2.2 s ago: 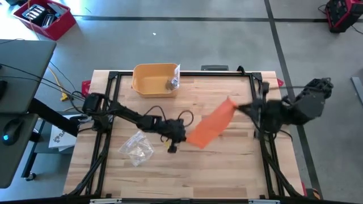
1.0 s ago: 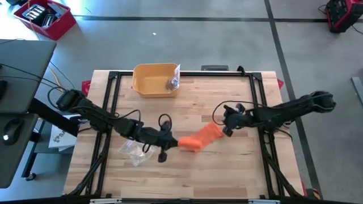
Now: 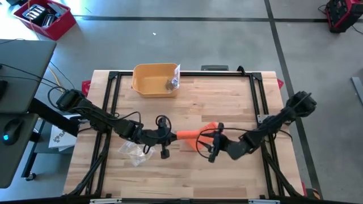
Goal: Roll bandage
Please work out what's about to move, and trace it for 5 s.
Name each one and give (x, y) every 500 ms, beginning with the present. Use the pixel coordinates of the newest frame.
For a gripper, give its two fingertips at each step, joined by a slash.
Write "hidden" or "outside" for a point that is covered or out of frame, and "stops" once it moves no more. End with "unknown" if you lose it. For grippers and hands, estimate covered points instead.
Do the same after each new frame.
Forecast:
orange bandage: (199, 136) (198, 136) (198, 135) (198, 136) (198, 137) (197, 137) (195, 137) (192, 137) (191, 138) (192, 139) (194, 141)
robot's left gripper: (181, 137)/(181, 137) (181, 137)/(181, 137) (181, 137)/(181, 137) (180, 137)/(180, 137) (181, 137)/(181, 137) (180, 140)/(180, 140) (180, 145)/(180, 145) (181, 148)/(181, 148) (180, 151)/(180, 151) (180, 150)/(180, 150) (183, 156)/(183, 156)
robot's right gripper: (197, 141)/(199, 135) (196, 140)/(198, 134) (198, 134)/(198, 133) (201, 136)/(201, 135) (196, 137)/(199, 131) (197, 129)/(197, 128) (200, 126)/(200, 126) (195, 122)/(195, 122) (198, 121)/(198, 121) (194, 125)/(194, 125) (193, 127)/(193, 127)

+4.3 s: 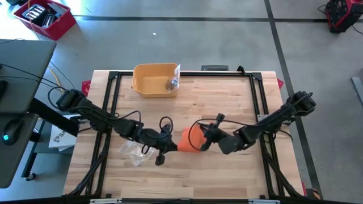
robot's left gripper: (180, 150)/(180, 150) (182, 155)/(182, 155) (183, 156)/(183, 156) (184, 153)/(184, 153) (181, 143)/(181, 143) (176, 134)/(176, 134) (175, 134)/(175, 134) (174, 135)/(174, 135) (173, 138)/(173, 138) stops
robot's right gripper: (197, 123)/(197, 123) (192, 128)/(192, 128) (200, 122)/(200, 122) (202, 128)/(202, 128) (201, 130)/(203, 125) (201, 142)/(202, 135) (194, 143)/(196, 136) (195, 150)/(196, 143) (192, 150)/(193, 142) (188, 144)/(190, 137) (188, 139)/(188, 139)

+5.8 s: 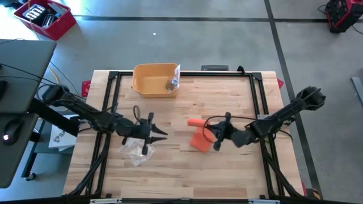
orange bandage: (201, 134) (204, 134) (203, 135) (202, 133) (202, 131) (202, 129) (202, 129) (200, 131) (199, 133) (197, 131) (195, 129)
robot's left gripper: (168, 135)/(167, 138) (181, 141)/(180, 146) (191, 129)/(192, 137) (194, 124)/(195, 133) (193, 123)/(194, 131) (194, 120)/(196, 129) (197, 119)/(198, 126) (198, 126)/(198, 127) (192, 139)/(192, 139) (193, 152)/(193, 152) (198, 116)/(198, 116)
robot's right gripper: (205, 127)/(205, 127) (217, 127)/(217, 127) (215, 129)/(215, 129) (215, 129)/(215, 129) (215, 123)/(215, 123) (215, 124)/(215, 124) (213, 125)/(213, 125) (211, 127)/(211, 127) (216, 137)/(216, 134) (234, 149)/(233, 146) (219, 146)/(218, 143)

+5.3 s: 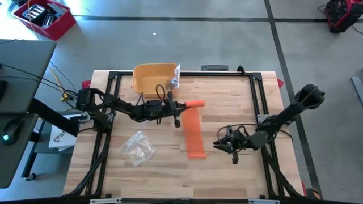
orange bandage: (194, 128) (193, 128) (192, 128) (195, 133) (202, 129) (207, 125) (207, 127) (198, 140) (193, 144) (192, 136) (191, 130)
robot's left gripper: (190, 106)/(190, 106) (190, 108)/(190, 109) (189, 109)/(190, 109) (189, 109)/(189, 109) (188, 114)/(189, 115) (187, 142)/(187, 143) (185, 154)/(185, 154) (186, 151)/(185, 152) (187, 152)/(187, 152) (193, 143)/(193, 144) (191, 116)/(191, 116)
robot's right gripper: (213, 146)/(213, 144) (202, 159)/(201, 152) (198, 154)/(198, 151) (200, 162)/(200, 162) (217, 153)/(217, 153) (224, 99)/(224, 99) (224, 95)/(224, 95) (202, 130)/(202, 129) (203, 134)/(204, 130) (210, 148)/(210, 143) (208, 149)/(208, 143)

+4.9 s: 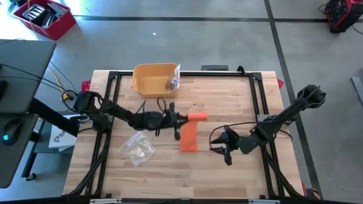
orange bandage: (191, 130) (191, 129) (190, 128) (190, 127) (191, 126) (199, 123) (197, 129) (195, 135) (194, 142) (195, 132) (196, 123)
robot's left gripper: (192, 119)/(192, 120) (189, 113)/(189, 113) (188, 114)/(189, 114) (187, 115)/(187, 116) (188, 127)/(188, 127) (186, 133)/(186, 133) (186, 140)/(186, 140) (187, 141)/(187, 141) (188, 143)/(188, 143) (193, 125)/(193, 126) (193, 119)/(193, 120)
robot's right gripper: (210, 149)/(210, 143) (195, 151)/(194, 145) (191, 147)/(190, 144) (196, 152)/(196, 152) (198, 126)/(198, 126) (220, 96)/(220, 96) (203, 105)/(203, 105) (199, 123)/(199, 123) (204, 121)/(205, 118) (211, 143)/(212, 140) (203, 142)/(204, 138)

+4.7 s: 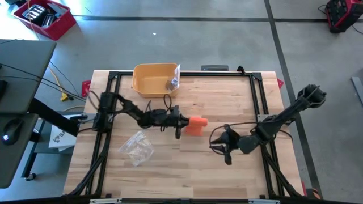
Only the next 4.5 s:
orange bandage: (196, 125) (196, 122) (195, 121) (196, 127) (199, 122) (200, 139) stops
robot's left gripper: (193, 121)/(193, 122) (193, 118)/(193, 118) (191, 116)/(191, 116) (191, 116)/(191, 116) (192, 119)/(192, 120) (195, 135)/(195, 135) stops
robot's right gripper: (210, 147)/(210, 144) (197, 139)/(198, 134) (192, 134)/(193, 131) (197, 152)/(197, 152) (204, 126)/(204, 126) (206, 108)/(206, 108) (209, 125)/(209, 125) (212, 154)/(212, 153) (207, 150)/(211, 143) (204, 144)/(207, 139)

